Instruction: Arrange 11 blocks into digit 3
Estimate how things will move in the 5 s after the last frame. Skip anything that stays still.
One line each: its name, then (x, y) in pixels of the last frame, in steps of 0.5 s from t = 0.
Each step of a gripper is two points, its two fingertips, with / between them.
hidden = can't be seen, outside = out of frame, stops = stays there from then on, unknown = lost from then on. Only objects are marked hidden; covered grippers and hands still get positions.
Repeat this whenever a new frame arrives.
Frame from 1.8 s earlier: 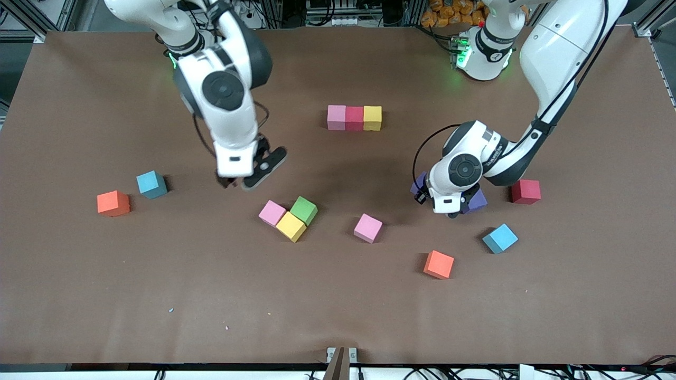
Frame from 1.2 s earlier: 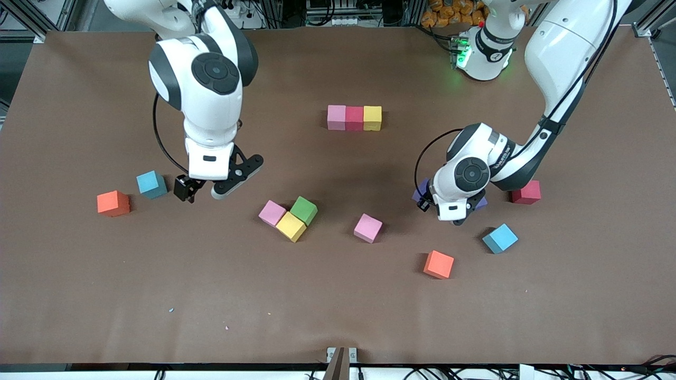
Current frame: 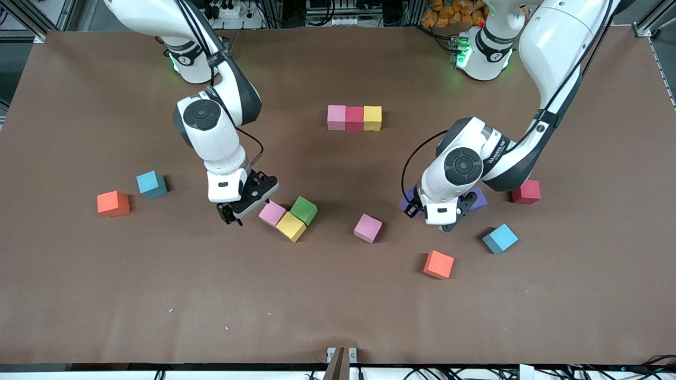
robot's right gripper: (240, 224)/(265, 203) (251, 232)/(275, 214) (259, 225)/(283, 208) (265, 219)/(288, 201) (256, 223)/(277, 204) (260, 224)/(281, 205) (265, 228)/(286, 209) (270, 227)/(288, 211) (274, 226)/(287, 214) (276, 223)/(287, 213) (272, 210)/(284, 200)

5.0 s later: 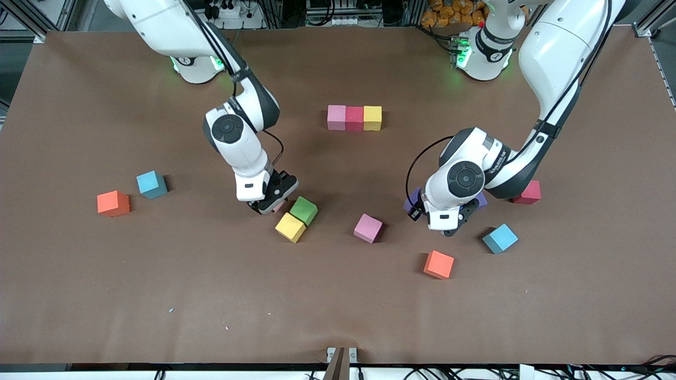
pink block: (275, 202) (277, 179) (294, 159) (309, 146) (315, 143) (327, 143) (332, 138) stops
robot's right gripper: (272, 211)/(284, 201) (269, 190)/(284, 183) (287, 167)/(302, 165) (303, 154)/(319, 153) (306, 151)/(321, 152) (319, 151)/(334, 152) (324, 147)/(339, 147) (325, 142)/(340, 143) stops

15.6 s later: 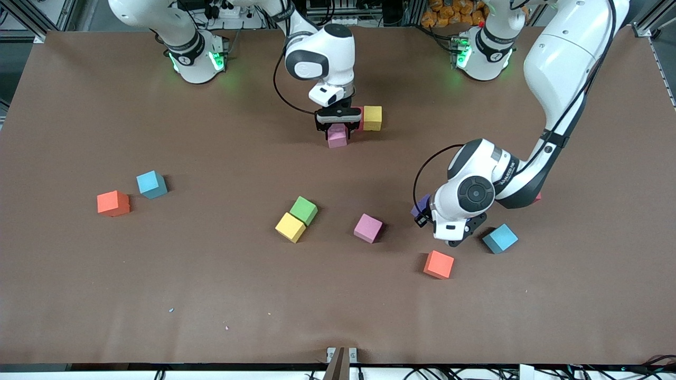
green block: (304, 210) (304, 210) (304, 210) (304, 210) (304, 210) (304, 210) (304, 210) (302, 212) (301, 211) (300, 210) (323, 188)
robot's right gripper: (327, 139)/(348, 138) (323, 139)/(343, 138) (316, 145)/(338, 144) (290, 170)/(312, 175) (267, 209)/(287, 221) (271, 225)/(292, 242) (285, 214)/(306, 231) (289, 204)/(311, 220) (294, 205)/(309, 216) (294, 203)/(307, 210) (314, 187)/(329, 190)

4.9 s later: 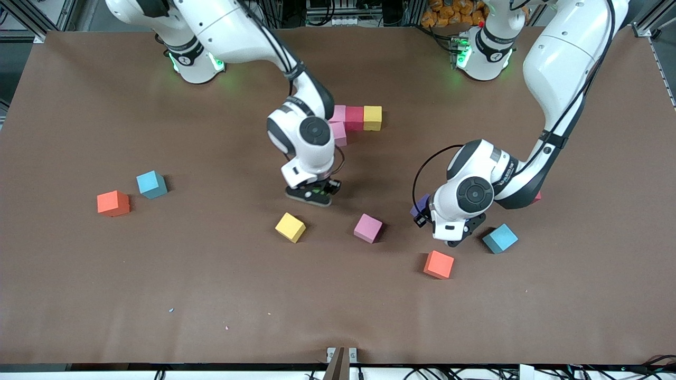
green block: (318, 192) (337, 176) (337, 170) (336, 169) (337, 160) (336, 158) stops
robot's right gripper: (308, 192)/(323, 196) (329, 175)/(344, 175) (330, 171)/(345, 168) (327, 169)/(342, 166) (328, 160)/(343, 158) (328, 157)/(343, 156) (330, 154)/(344, 152) (333, 150)/(347, 149) (331, 152)/(345, 150) stops

